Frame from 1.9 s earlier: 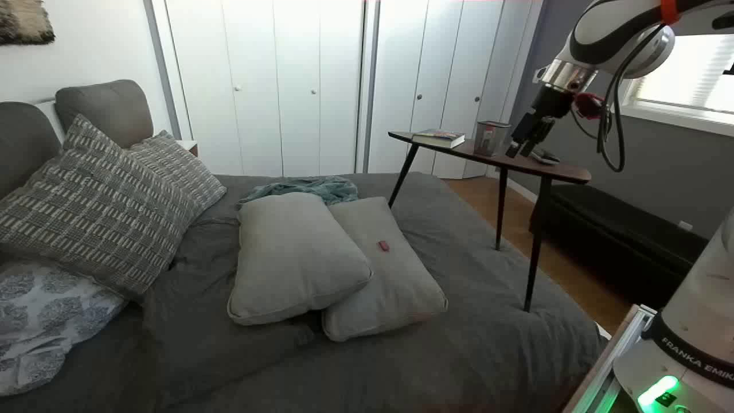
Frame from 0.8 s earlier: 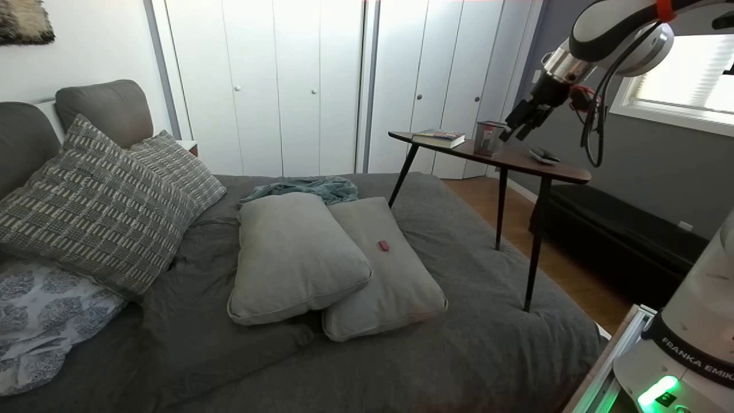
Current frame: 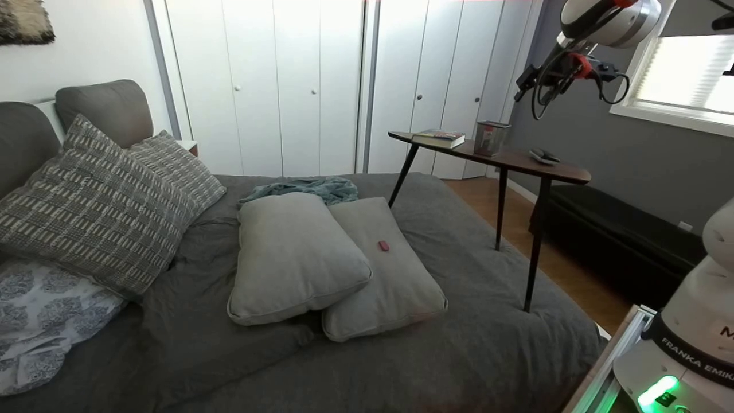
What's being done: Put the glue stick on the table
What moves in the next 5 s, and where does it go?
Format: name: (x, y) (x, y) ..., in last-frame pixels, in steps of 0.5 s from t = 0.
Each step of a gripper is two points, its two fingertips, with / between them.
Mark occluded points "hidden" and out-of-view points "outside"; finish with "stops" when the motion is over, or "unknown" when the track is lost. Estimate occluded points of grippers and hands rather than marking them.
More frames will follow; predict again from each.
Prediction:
gripper: (542, 103)/(517, 101) (538, 105)/(513, 102) (530, 102)/(503, 98) (523, 105)/(498, 101) (521, 110)/(497, 107) (512, 117)/(493, 115) (502, 119)/(489, 118) (506, 121)/(491, 119) (504, 124)/(489, 122) (500, 126)/(486, 123) (495, 129)/(487, 127)

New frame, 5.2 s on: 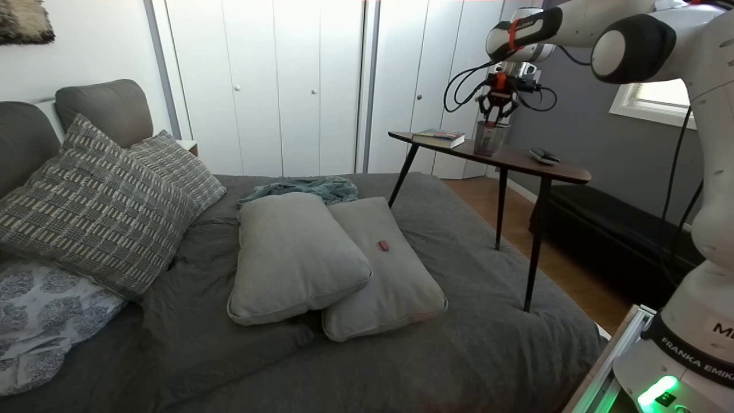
white glue stick with orange ends: (486, 138) (495, 109) (509, 96) (526, 108) (543, 120) (544, 129) (540, 137) (539, 143) (540, 149) stops
gripper: (495, 126)/(487, 125) (503, 99)/(495, 97) (519, 86)/(510, 84) (542, 96)/(533, 95) (558, 111)/(548, 109) (554, 117)/(545, 115) (548, 125)/(539, 124) (550, 133)/(540, 132) (550, 137)/(540, 136) (549, 139)/(540, 138) (555, 139)/(535, 136)

